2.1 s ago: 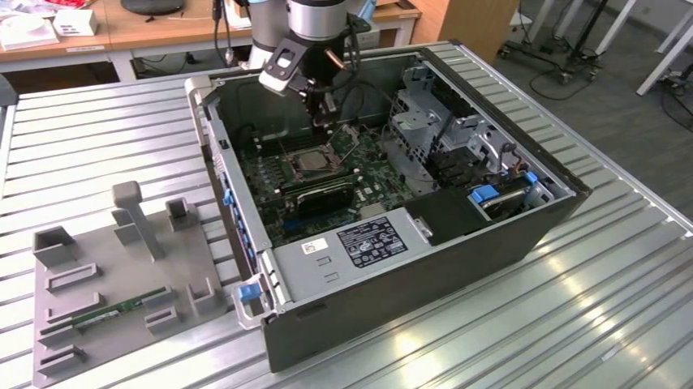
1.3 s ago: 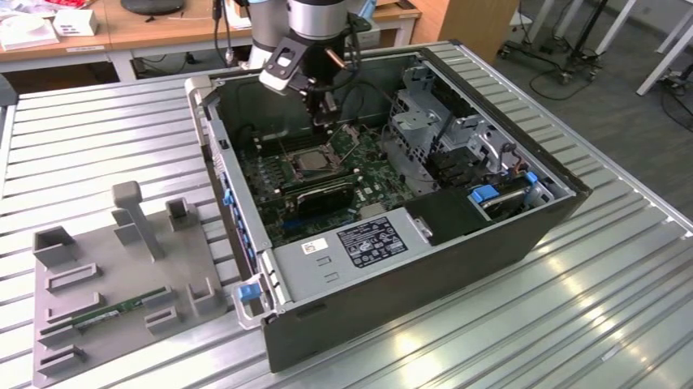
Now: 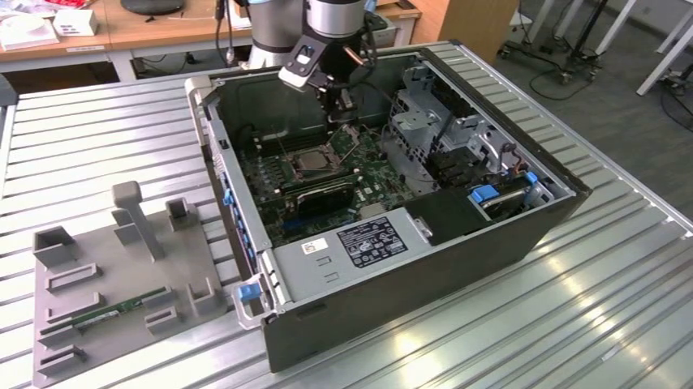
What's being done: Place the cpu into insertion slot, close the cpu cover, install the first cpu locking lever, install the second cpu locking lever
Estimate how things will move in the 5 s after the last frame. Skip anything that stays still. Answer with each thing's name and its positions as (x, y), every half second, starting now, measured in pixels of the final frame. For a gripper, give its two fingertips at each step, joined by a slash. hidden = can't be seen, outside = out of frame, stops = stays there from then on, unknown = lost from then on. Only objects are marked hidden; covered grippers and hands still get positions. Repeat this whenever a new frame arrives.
gripper: (332, 135)/(332, 135) (338, 133)/(338, 133) (346, 131)/(345, 131) (353, 129)/(353, 129) (361, 127)/(361, 127) (365, 127)/(364, 126) (365, 127)/(364, 127) (364, 129)/(364, 129) (365, 131)/(364, 131) stops

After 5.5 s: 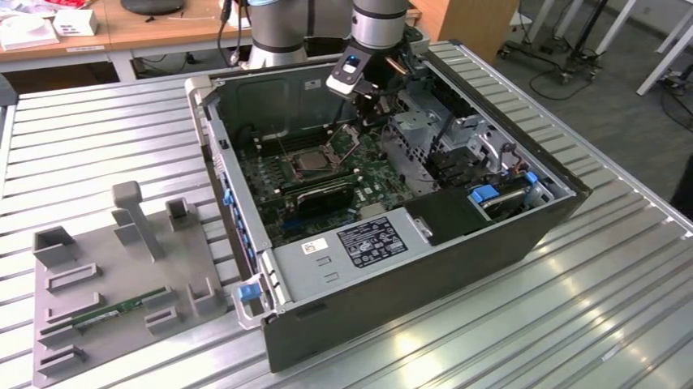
gripper: (364, 136)/(364, 136) (364, 136)/(363, 136) (363, 136)/(363, 136) (362, 136)/(361, 136) (361, 136)/(361, 136) (359, 137)/(359, 136) (355, 137)/(355, 137) (352, 138)/(352, 138) (348, 139)/(348, 139) (344, 140)/(344, 140) (340, 141)/(340, 141)

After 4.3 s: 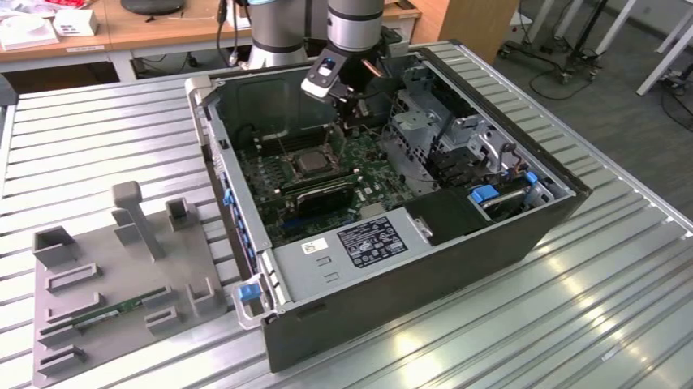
metal CPU socket cover: (336, 142) (332, 142) (328, 142) (315, 158) stops
gripper: (346, 139)/(346, 139) (342, 140)/(341, 140) (337, 141)/(337, 141) (333, 142)/(333, 142) stops

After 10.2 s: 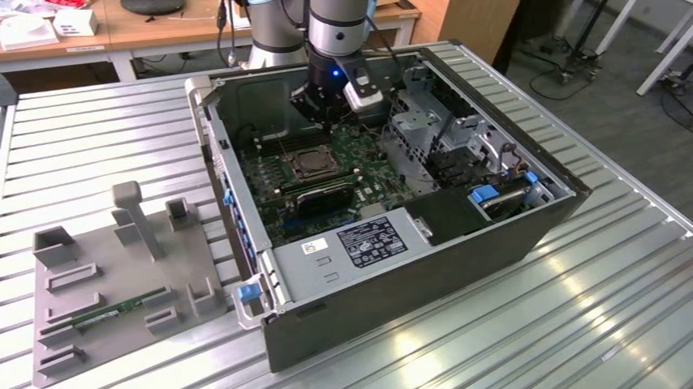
gripper: (326, 140)/(325, 140) (325, 141)/(325, 141) (325, 141)/(324, 141) (324, 141)/(324, 141) (324, 141)/(324, 141) (323, 142)/(323, 142) (322, 145)/(322, 145) (320, 147)/(320, 147) (319, 149)/(319, 149) (317, 151)/(316, 151) (313, 153)/(313, 153)

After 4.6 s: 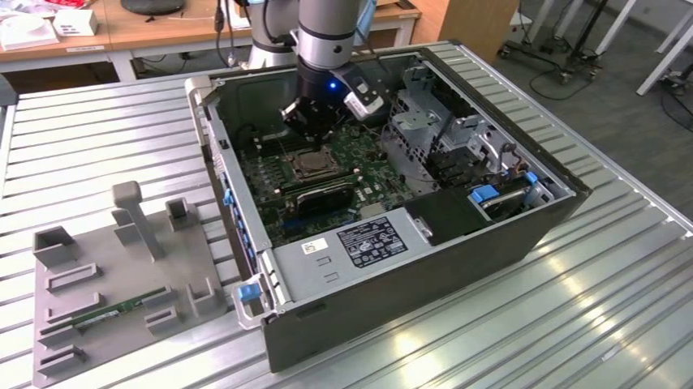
gripper: (316, 152)/(315, 152) (312, 154)/(312, 154) (309, 156)/(309, 156) (307, 158)/(307, 158) (304, 160)/(304, 160) (303, 163)/(302, 163) stops

